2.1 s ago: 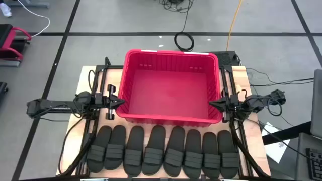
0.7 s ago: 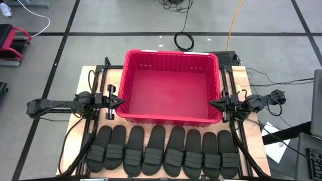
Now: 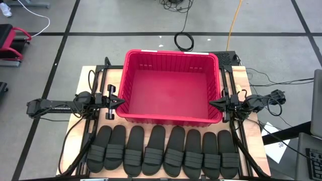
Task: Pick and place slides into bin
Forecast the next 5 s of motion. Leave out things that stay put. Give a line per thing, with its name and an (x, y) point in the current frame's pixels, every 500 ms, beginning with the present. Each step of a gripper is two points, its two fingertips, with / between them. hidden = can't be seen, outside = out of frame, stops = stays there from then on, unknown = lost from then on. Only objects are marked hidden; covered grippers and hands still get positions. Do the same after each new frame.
robot's right gripper: (209, 102)/(209, 102) (209, 102)/(209, 102) (212, 100)/(212, 100) (212, 99)/(212, 99) (221, 92)/(220, 89) (229, 115)/(225, 109) (236, 137)/(232, 132) (233, 148)/(230, 144) (231, 155)/(229, 151) (230, 158)/(229, 154) (228, 158)/(228, 153)

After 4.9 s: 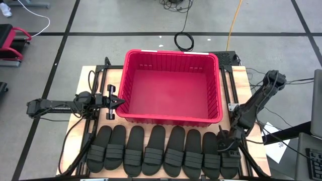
black slide sandal: (228, 154) (228, 154) (228, 154) (230, 156) (233, 160) (225, 152) (221, 137) (212, 110) (201, 81) (197, 79) (201, 88)
robot's right gripper: (229, 158)/(228, 153) (229, 159)/(228, 154) (228, 164)/(228, 162) (231, 165)/(231, 165) (238, 170)/(238, 170) (228, 161)/(228, 161) (225, 148)/(225, 148) (213, 117)/(213, 117) (201, 90)/(201, 90) (197, 90)/(197, 90) (201, 97)/(201, 97)

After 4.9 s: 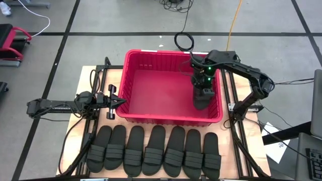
black slide sandal: (202, 87) (200, 90) (199, 93) (200, 97) (201, 101) (201, 100) (201, 97) (201, 93) (201, 95) (201, 97) (202, 98)
robot's right gripper: (201, 96)/(201, 96) (198, 97)/(198, 97) (198, 101)/(198, 100) (197, 104)/(197, 104) (199, 108)/(199, 108) (200, 104)/(200, 102) (200, 103)/(201, 101) (200, 96)/(200, 92) (201, 99)/(201, 95) (200, 102)/(200, 99) (202, 104)/(202, 101)

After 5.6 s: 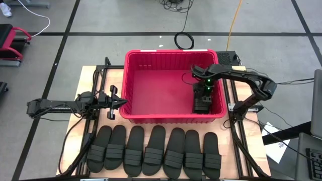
robot's right gripper: (204, 102)/(204, 96) (208, 99)/(208, 96) (206, 99)/(206, 99) (199, 91)/(199, 91) (222, 115)/(222, 115) (230, 135)/(230, 135) (219, 139)/(219, 139) (214, 157)/(214, 157) (213, 161)/(213, 159) (213, 161)/(212, 155) (217, 159)/(216, 154)

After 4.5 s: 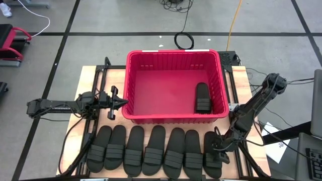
black slide sandal: (212, 155) (212, 155) (212, 155) (213, 156) (214, 157) (211, 127) (207, 96) (202, 84) (196, 85) (189, 86) (187, 92)
robot's right gripper: (213, 161)/(212, 155) (217, 159)/(216, 154) (215, 160)/(215, 156) (217, 162)/(217, 158) (219, 167)/(219, 166) (221, 165)/(221, 165) (210, 118)/(209, 118) (202, 77)/(202, 77) (194, 85)/(194, 85) (194, 93)/(194, 93) (191, 97)/(191, 97)

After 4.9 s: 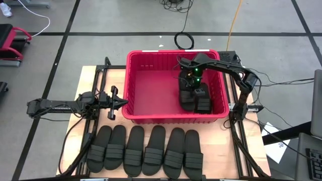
black slide sandal: (187, 91) (187, 96) (188, 97) stops
robot's left gripper: (129, 102)/(129, 102) (129, 102)/(129, 102) (129, 102)/(129, 102) (129, 102)/(129, 102) (129, 102)/(129, 102) (128, 101)/(128, 101) (126, 99)/(126, 100) (124, 94)/(124, 95) (122, 93)/(122, 94) (110, 91)/(110, 92) (111, 91)/(111, 92)
robot's right gripper: (191, 96)/(191, 96) (192, 102)/(192, 102) (193, 103)/(193, 103) (193, 104)/(192, 101) (188, 92)/(187, 88) (189, 84)/(189, 84) (194, 76)/(194, 76) (194, 74)/(194, 74) (191, 77)/(191, 77) (201, 71)/(201, 71) (204, 74)/(204, 74)

